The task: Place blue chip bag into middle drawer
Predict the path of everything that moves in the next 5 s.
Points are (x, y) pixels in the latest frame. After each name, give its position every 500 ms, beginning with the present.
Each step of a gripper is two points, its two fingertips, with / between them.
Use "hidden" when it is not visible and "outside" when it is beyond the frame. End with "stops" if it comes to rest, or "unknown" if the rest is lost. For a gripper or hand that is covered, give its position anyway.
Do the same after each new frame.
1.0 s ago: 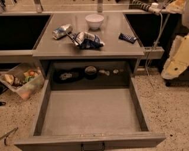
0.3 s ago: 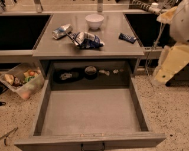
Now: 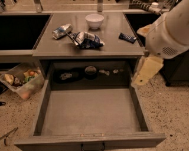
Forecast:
robot gripper: (134, 86)/(137, 32) (117, 75)/(120, 29) (111, 71)/(114, 28) (103, 66)/(102, 25) (93, 59)/(90, 20) (87, 53)/(83, 16) (82, 48)/(81, 14) (83, 48)/(83, 16) (87, 50)/(87, 21) (85, 46)/(85, 30) (84, 43)/(84, 32)

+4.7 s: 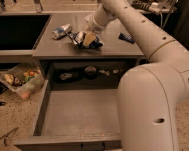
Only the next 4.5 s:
blue chip bag: (85, 40) (82, 39) (80, 37) (78, 46) (80, 75) (82, 78) (88, 91) (92, 103) (89, 106) (88, 108)
robot gripper: (84, 45)/(84, 33) (83, 42)/(84, 32) (82, 39)/(83, 31) (82, 46)/(83, 40) (83, 74)/(84, 68) (85, 77)/(86, 71) (90, 91)/(91, 86) (93, 103)/(94, 98) (90, 106)/(92, 101) (89, 109)/(90, 103)

